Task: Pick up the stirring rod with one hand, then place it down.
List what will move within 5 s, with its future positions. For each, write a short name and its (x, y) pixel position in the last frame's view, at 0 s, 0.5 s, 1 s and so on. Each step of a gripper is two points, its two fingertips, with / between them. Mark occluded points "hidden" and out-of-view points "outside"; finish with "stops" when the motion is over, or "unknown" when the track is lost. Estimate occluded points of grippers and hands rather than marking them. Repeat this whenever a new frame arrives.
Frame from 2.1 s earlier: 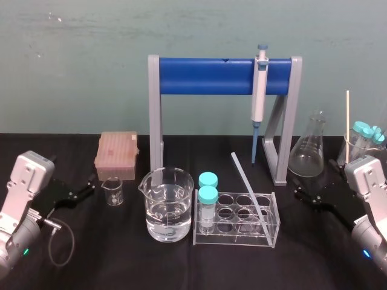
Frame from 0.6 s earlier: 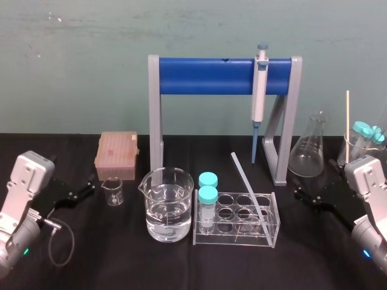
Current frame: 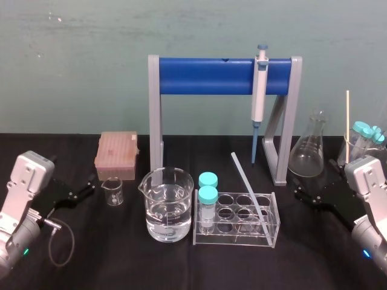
translucent white stirring rod: (252, 199) (252, 199) (252, 199) (252, 199) (252, 199) (252, 199) (252, 199) (252, 199) (255, 172) (262, 126) (267, 148)
robot's right gripper: (294, 181)/(327, 164) (289, 157)/(324, 138) (236, 155)/(264, 129) (218, 173)/(242, 151) (220, 180)/(245, 161) (221, 180)/(244, 162) (226, 175)/(238, 165) (233, 172)/(236, 170) (236, 147)/(238, 145) (251, 99)/(254, 96) (258, 122)/(261, 119)

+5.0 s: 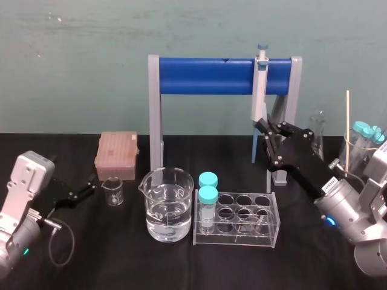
translucent white stirring rod: (267, 148) (265, 148) (265, 148) (265, 148) (265, 148) (265, 148) (265, 148) (265, 148) (265, 148) (264, 157) (260, 165)
robot's right gripper: (258, 122)/(261, 119) (257, 122)/(260, 119) (256, 121)/(259, 119) (256, 121)/(259, 119) (256, 121)/(259, 119) (256, 121)/(259, 119) (256, 121)/(259, 119) (256, 121)/(259, 119) (256, 121)/(259, 119) (255, 127)/(257, 124) (251, 138)/(253, 135)

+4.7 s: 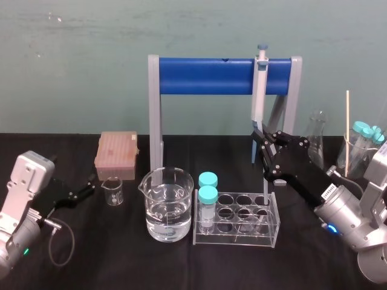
translucent white stirring rod: (263, 160) (259, 168) (254, 177) (251, 189) (251, 193) (251, 199) stops
robot's right gripper: (253, 132)/(256, 130) (250, 141)/(252, 138) (242, 152)/(244, 149) (235, 165)/(237, 162) (233, 167)/(236, 165) (231, 168)/(236, 162) (225, 172)/(240, 156) (228, 158)/(254, 134) (284, 136)/(316, 126) (289, 176)/(319, 172) (289, 175)/(319, 170)

